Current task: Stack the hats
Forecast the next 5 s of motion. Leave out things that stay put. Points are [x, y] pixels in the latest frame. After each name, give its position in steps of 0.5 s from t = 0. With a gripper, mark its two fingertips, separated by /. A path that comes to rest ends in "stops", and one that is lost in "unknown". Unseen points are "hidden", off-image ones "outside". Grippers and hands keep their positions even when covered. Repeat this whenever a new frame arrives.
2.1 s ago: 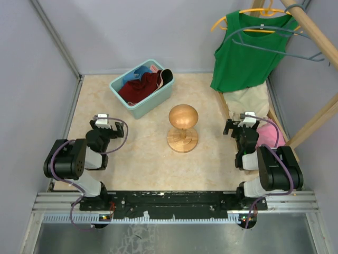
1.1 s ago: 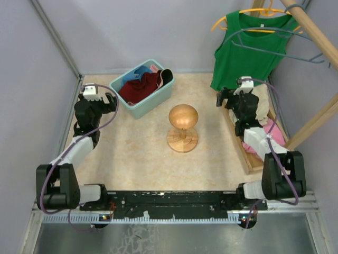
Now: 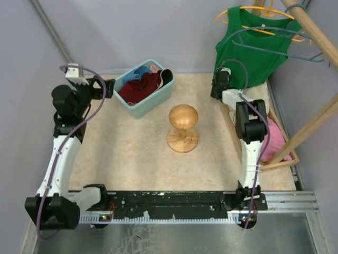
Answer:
blue bucket hat: [137, 77] [137, 77] [137, 77] [137, 77] [136, 78] [135, 77] [134, 73] [131, 57] [139, 78] [141, 89] [140, 89]
green tank top on hanger: [253, 50] [263, 48] [270, 47] stops
robot's left gripper: [96, 79]/[114, 79] [101, 80]/[118, 78] [106, 80]/[121, 79] [113, 75]/[127, 74] [127, 73]/[140, 73] [126, 69]/[141, 69] [133, 66]/[133, 66] [124, 34]/[124, 34] [149, 85]/[149, 85] [135, 74]/[147, 75] [124, 89]/[133, 86]
robot's right gripper: [215, 95]/[215, 95] [227, 95]/[227, 95] [223, 92]/[231, 94] [203, 70]/[213, 74] [198, 74]/[207, 76] [198, 79]/[207, 81] [199, 81]/[208, 84] [199, 82]/[209, 85] [201, 89]/[210, 91] [197, 92]/[206, 94] [196, 92]/[206, 94]

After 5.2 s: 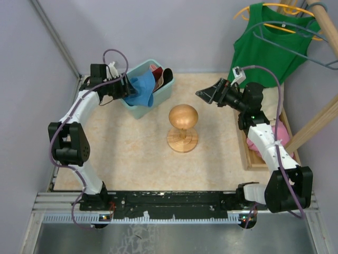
blue bucket hat: [140, 89] [140, 89] [137, 82] [145, 72] [153, 84] [171, 107] [185, 124] [189, 128] [186, 132] [185, 130] [185, 129]
robot's left gripper: [128, 96]/[137, 93] [132, 94]/[140, 91] [133, 79]/[133, 79] [140, 61]/[140, 61] [149, 71]/[149, 71] [176, 107]/[176, 107] [183, 109]/[183, 109] [191, 115]/[192, 115] [189, 110]/[197, 114] [163, 95]/[175, 98] [150, 105]/[161, 106]
robot's right gripper: [196, 92]/[206, 94] [196, 94]/[206, 96] [196, 95]/[206, 96] [195, 93]/[205, 96] [196, 95]/[205, 97] [206, 94]/[218, 96] [210, 103]/[222, 108] [207, 115]/[215, 121] [206, 124]/[211, 129] [207, 125]/[211, 130] [207, 124]/[208, 127]

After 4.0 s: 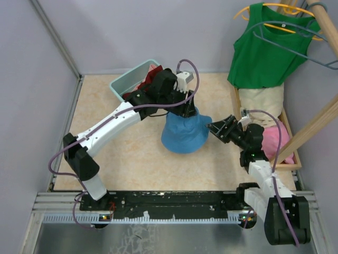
maroon bucket hat: [143, 86] [143, 86] [143, 86] [143, 86] [143, 86] [143, 86] [143, 86] [143, 86] [143, 86] [143, 86] [145, 69]
robot's left gripper: [188, 110]/[197, 114] [162, 95]/[174, 98] [150, 105]/[161, 106] [148, 105]/[160, 106] [147, 105]/[158, 106] [142, 109]/[154, 109] [122, 84]/[135, 82] [133, 82]/[143, 83] [140, 88]/[150, 88] [145, 85]/[149, 85] [145, 67]/[145, 67]
robot's right gripper: [206, 124]/[211, 129] [206, 125]/[211, 130] [207, 123]/[208, 127] [206, 126]/[206, 128] [204, 133]/[204, 133] [204, 131]/[206, 133] [206, 131]/[214, 137] [208, 128]/[217, 134] [208, 127]/[218, 134] [209, 124]/[219, 131] [214, 117]/[225, 123]

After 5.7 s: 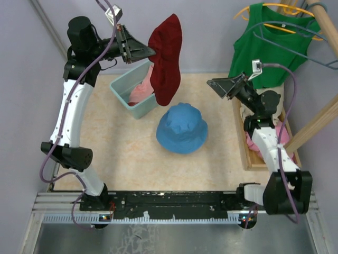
maroon bucket hat: [166, 59] [166, 67] [166, 71] [167, 74] [167, 76] [167, 80] [164, 89] [161, 97] [163, 104] [170, 112] [182, 121]
robot's left gripper: [156, 52]/[156, 52] [155, 56]/[155, 56] [156, 61]/[156, 61] [157, 63]/[157, 63] [158, 64]/[158, 64] [159, 65]/[159, 65] [149, 75]/[149, 75] [149, 78]/[149, 78] [148, 83]/[149, 83] [150, 84]/[150, 83] [151, 105]/[152, 103]
robot's right gripper: [208, 80]/[212, 79] [191, 65]/[189, 62] [188, 51]/[184, 46] [184, 53]/[180, 48] [184, 60]/[181, 58] [177, 67]/[176, 67] [174, 82]/[174, 82] [166, 95]/[166, 96] [179, 108]/[179, 108] [189, 109]/[189, 109] [200, 122]/[200, 123]

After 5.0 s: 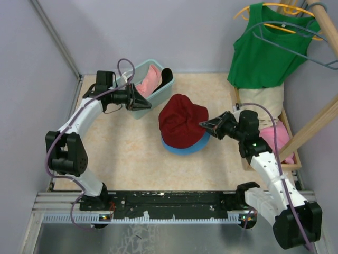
maroon bucket hat: [183, 122] [186, 124] [186, 124] [186, 123] [186, 123] [185, 124] [184, 123] [184, 124] [183, 124] [181, 126] [178, 129]
black hat: [164, 79] [164, 79] [164, 79] [164, 79] [164, 79] [165, 81] [166, 85] stops
robot's left gripper: [151, 106]/[152, 105] [149, 121]/[151, 117] [156, 121]/[158, 116] [160, 125]/[163, 121] [163, 127]/[165, 122] [164, 128]/[164, 124] [161, 132]/[160, 128] [162, 132]/[161, 128] [161, 130]/[161, 130] [156, 134]/[156, 134] [155, 133]/[155, 133]
robot's right gripper: [200, 124]/[200, 124] [203, 131]/[203, 131] [203, 130]/[203, 130] [203, 128]/[203, 128] [202, 128]/[202, 128] [202, 129]/[202, 130] [202, 130]/[202, 131] [202, 132]/[202, 132] [202, 133]/[202, 133] [199, 138]/[199, 138] [208, 128]/[213, 132]

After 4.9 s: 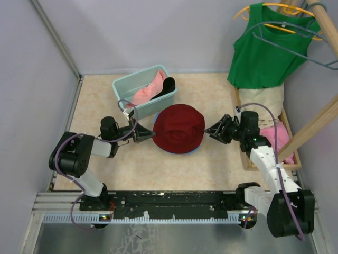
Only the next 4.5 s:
robot's left gripper: [155, 134]/[155, 134] [154, 131]/[154, 131] [154, 130]/[154, 130] [155, 130]/[155, 130] [154, 132]/[154, 132] [154, 133]/[154, 133] [151, 138]/[152, 134] [140, 116]/[143, 111] [138, 80]/[143, 76] [129, 80]/[138, 77]
robot's right gripper: [206, 131]/[210, 134] [206, 119]/[209, 122] [203, 116]/[205, 119] [196, 124]/[196, 124] [199, 128]/[199, 128] [201, 129]/[201, 129] [199, 131]/[203, 133] [202, 128]/[214, 131] [204, 128]/[217, 131] [206, 121]/[219, 125]

